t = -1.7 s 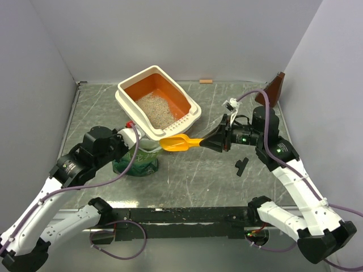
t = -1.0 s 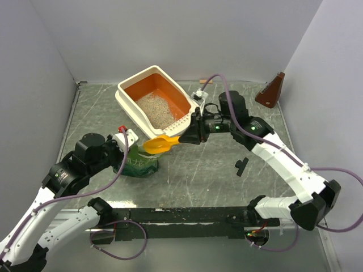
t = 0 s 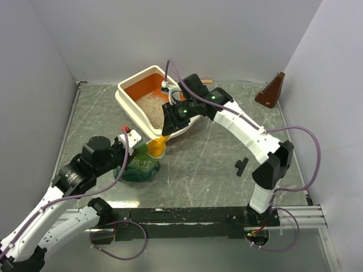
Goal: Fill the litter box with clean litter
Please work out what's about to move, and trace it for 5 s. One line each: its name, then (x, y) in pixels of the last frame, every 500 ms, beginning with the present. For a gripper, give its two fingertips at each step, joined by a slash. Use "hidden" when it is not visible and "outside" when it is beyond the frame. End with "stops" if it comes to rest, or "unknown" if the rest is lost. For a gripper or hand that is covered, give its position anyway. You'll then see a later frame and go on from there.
yellow plastic scoop: (158, 145) (158, 146) (158, 148) (159, 150) (159, 152) (165, 150) (173, 147) (181, 145) (186, 139) (186, 119) (182, 100)
robot's left gripper: (139, 151)/(139, 151) (140, 151)/(140, 151) (140, 151)/(140, 151) (141, 152)/(141, 152) (140, 154)/(140, 154) (140, 153)/(140, 153) (144, 152)/(144, 152) (148, 152)/(148, 152) (141, 145)/(141, 145) (137, 144)/(137, 144) (135, 145)/(135, 145)
robot's right gripper: (163, 134)/(167, 132) (159, 144)/(162, 143) (154, 150)/(157, 150) (155, 153)/(157, 154) (162, 148)/(163, 149) (174, 140)/(175, 142) (184, 137)/(184, 139) (199, 139)/(199, 141) (204, 136)/(204, 138) (205, 112)/(205, 114) (188, 95)/(191, 97)

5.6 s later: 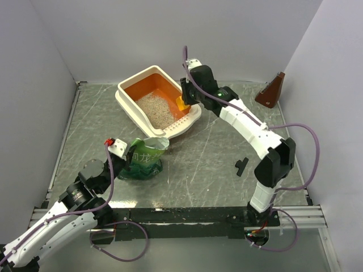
yellow plastic scoop: (183, 101) (185, 109) (178, 137) (169, 141) (160, 144) (157, 149) (157, 155) (153, 157) (151, 159) (159, 155) (168, 152)
green litter bag: (143, 159) (143, 159) (143, 160) (143, 161) (144, 161) (144, 162) stops
robot's left gripper: (135, 145)/(135, 145) (136, 145)/(136, 145) (137, 146)/(137, 146) (140, 149)/(140, 149) (140, 149)/(140, 149) (138, 151)/(138, 151) (141, 152)/(141, 152) stops
robot's right gripper: (183, 97)/(188, 96) (195, 103)/(199, 101) (186, 129)/(189, 128) (176, 129)/(180, 128) (158, 138)/(162, 137) (152, 149)/(156, 147) (159, 156)/(162, 156) (158, 159)/(160, 159) (153, 158)/(154, 160) (165, 150)/(166, 152) (178, 146)/(178, 149)

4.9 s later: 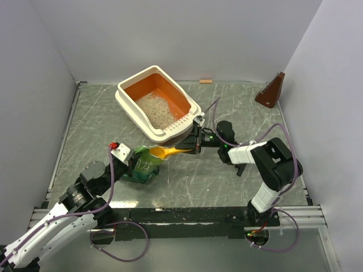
yellow plastic scoop: (166, 152) (173, 150) (178, 149) (182, 146) (184, 132) (183, 98) (182, 102) (182, 112) (181, 122) (177, 135) (167, 145)
robot's right gripper: (175, 147)/(175, 149) (185, 144)/(185, 146) (195, 144)/(194, 146) (202, 142)/(201, 144) (202, 129)/(202, 131) (198, 97)/(198, 100) (187, 99)/(190, 100) (183, 105)/(187, 104) (193, 107)/(197, 105) (189, 135)/(192, 133) (171, 138)/(174, 137)

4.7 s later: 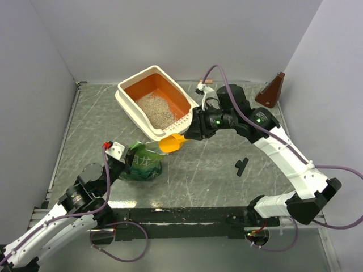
yellow plastic scoop: (175, 142) (161, 147) (158, 149) (152, 153) (146, 158) (142, 159) (145, 159) (148, 159) (156, 157) (163, 154) (168, 152)
green litter bag: (144, 161) (144, 162) (144, 163) (141, 164) (138, 165) (135, 165) (135, 165) (134, 165) (136, 165) (138, 165) (139, 164)
robot's right gripper: (185, 136)/(188, 134) (162, 143)/(165, 142) (156, 149)/(160, 148) (151, 160)/(154, 160) (148, 161)/(149, 163) (140, 158)/(141, 160) (142, 158)/(142, 160) (153, 156)/(153, 158) (164, 154)/(164, 157) (171, 151)/(171, 154) (178, 149)/(178, 152)

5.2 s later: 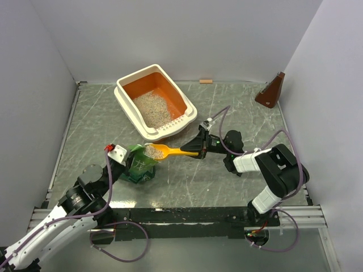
yellow plastic scoop: (169, 151) (170, 151) (172, 150) (172, 134) (170, 110) (169, 96) (171, 89) (159, 104) hidden hidden hidden
green litter bag: (139, 164) (139, 163) (138, 163) (139, 162) (140, 162) (140, 162) (140, 162) (140, 162) (141, 162) (149, 160) (158, 159)
robot's left gripper: (136, 150)/(136, 150) (133, 148)/(133, 148) (132, 147)/(132, 147) (130, 146)/(130, 146) (130, 146)/(130, 146) (131, 146)/(131, 146) (131, 146)/(131, 146) (131, 146)/(131, 146) (134, 148)/(134, 148) (148, 142)/(148, 142) (156, 137)/(156, 137)
robot's right gripper: (180, 148)/(180, 151) (187, 149)/(186, 152) (189, 147)/(188, 150) (190, 133)/(189, 136) (184, 110)/(183, 113) (180, 96)/(181, 98) (179, 86)/(182, 87) (160, 109)/(163, 106) (185, 96)/(189, 93) (228, 115)/(233, 115) (222, 116)/(226, 116)

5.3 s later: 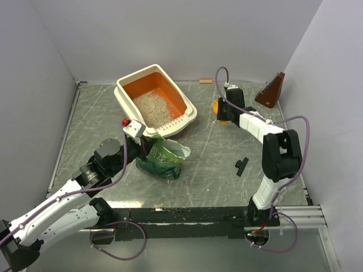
yellow plastic scoop: (220, 112) (226, 122) (222, 120) (217, 117) (219, 117) (224, 117) stops
green litter bag: (162, 158) (174, 148) (177, 149) (178, 151) (178, 151) (177, 150) (177, 149) (176, 149) (176, 150) (176, 151) (176, 155)
robot's left gripper: (156, 138)/(156, 138) (162, 129)/(162, 129) (161, 127)/(163, 129) (151, 130)/(158, 135) (142, 137)/(149, 143) (144, 140)/(152, 146) (148, 135)/(158, 143) (155, 130)/(163, 139) (166, 139)/(167, 143) (167, 143)/(167, 143) (162, 154)/(162, 154)
robot's right gripper: (218, 116)/(223, 116) (217, 117)/(231, 118) (202, 136)/(211, 128) (203, 140)/(210, 125) (198, 152)/(202, 135) (195, 153)/(199, 136) (193, 147)/(194, 140) (193, 144)/(193, 144) (193, 146)/(193, 146) (193, 150)/(193, 150) (193, 160)/(193, 160)

